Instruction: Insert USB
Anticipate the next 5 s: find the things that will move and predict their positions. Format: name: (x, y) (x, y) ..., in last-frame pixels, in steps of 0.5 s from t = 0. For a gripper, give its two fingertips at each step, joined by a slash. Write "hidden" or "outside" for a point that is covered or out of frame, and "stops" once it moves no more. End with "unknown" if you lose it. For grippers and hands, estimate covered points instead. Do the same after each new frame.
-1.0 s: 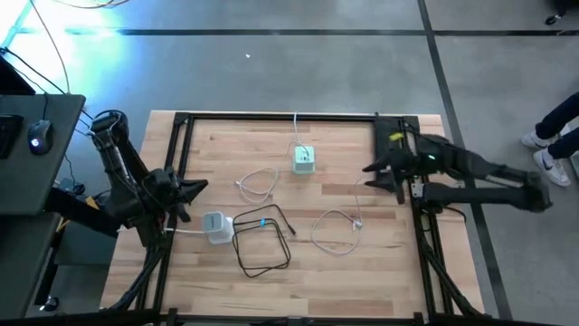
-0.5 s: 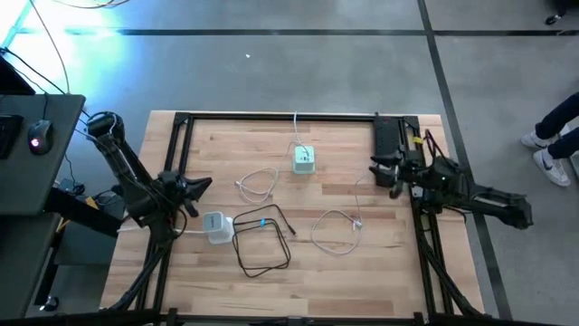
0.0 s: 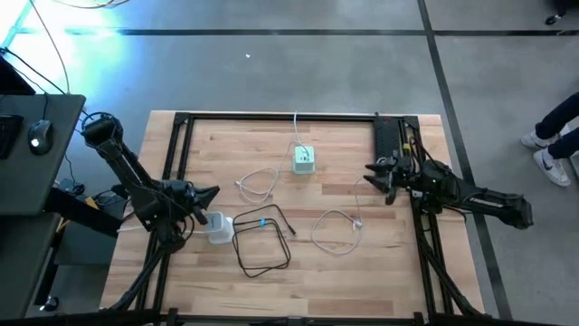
robot's left gripper: (219, 188)/(219, 188) (240, 186)/(240, 186) (231, 176)/(231, 176) (232, 182)/(232, 182) (233, 185)/(233, 185) (232, 183)/(232, 183) (228, 167)/(228, 167) (224, 159)/(224, 159) (226, 165)/(226, 165) (229, 184)/(229, 184) (229, 179)/(229, 179)
robot's right gripper: (363, 176)/(364, 167) (363, 177)/(364, 169) (363, 184)/(363, 174) (362, 178)/(364, 170) (362, 178)/(364, 170) (366, 192)/(365, 183) stops

